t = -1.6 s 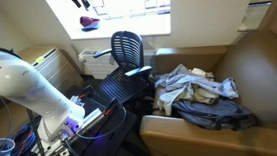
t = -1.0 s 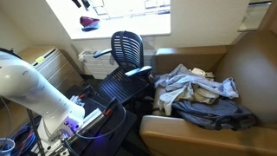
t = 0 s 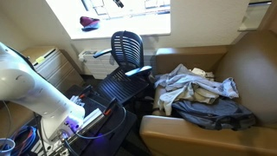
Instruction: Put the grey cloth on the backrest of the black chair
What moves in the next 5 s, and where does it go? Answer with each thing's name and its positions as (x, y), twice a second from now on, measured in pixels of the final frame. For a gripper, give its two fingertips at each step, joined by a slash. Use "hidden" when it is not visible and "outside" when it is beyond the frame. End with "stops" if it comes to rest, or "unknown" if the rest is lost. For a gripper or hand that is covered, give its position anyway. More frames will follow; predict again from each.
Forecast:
gripper: (123, 6)/(120, 6) (127, 7)/(126, 5) (153, 34)/(155, 31) (156, 50)/(158, 48) (167, 83)/(165, 80) (172, 82)/(168, 79) (177, 92)/(168, 87) (176, 92)/(166, 87) (173, 94)/(161, 92) (175, 94)/(164, 91) (180, 97)/(171, 92)

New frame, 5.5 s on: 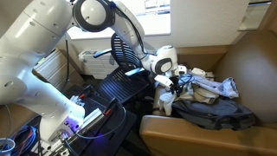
grey cloth: (187, 96) (186, 94) (181, 86) (180, 70) (179, 55) (176, 37) (167, 23) (162, 41) (145, 41) (135, 19) (135, 7)
light blue shirt: (196, 81) (196, 81) (194, 81) (192, 82) (189, 83) stops
gripper: (178, 96)/(173, 94) (171, 95)/(171, 95) (173, 72)/(172, 72) (166, 48)/(166, 48) (173, 45)/(173, 45) outside outside (148, 11)/(148, 11) (133, 17)/(133, 17) outside outside

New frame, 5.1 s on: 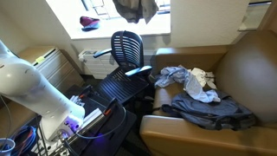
grey cloth: (135, 5) (152, 25) (155, 29) (157, 20) (154, 22) (150, 23) (145, 26) (143, 37) (140, 36) (138, 37) (138, 41)
gripper: outside outside (153, 1)/(153, 1) outside outside outside outside (132, 7)/(132, 7) (125, 5)/(124, 6) (121, 3)/(121, 3) (115, 18)/(115, 19)

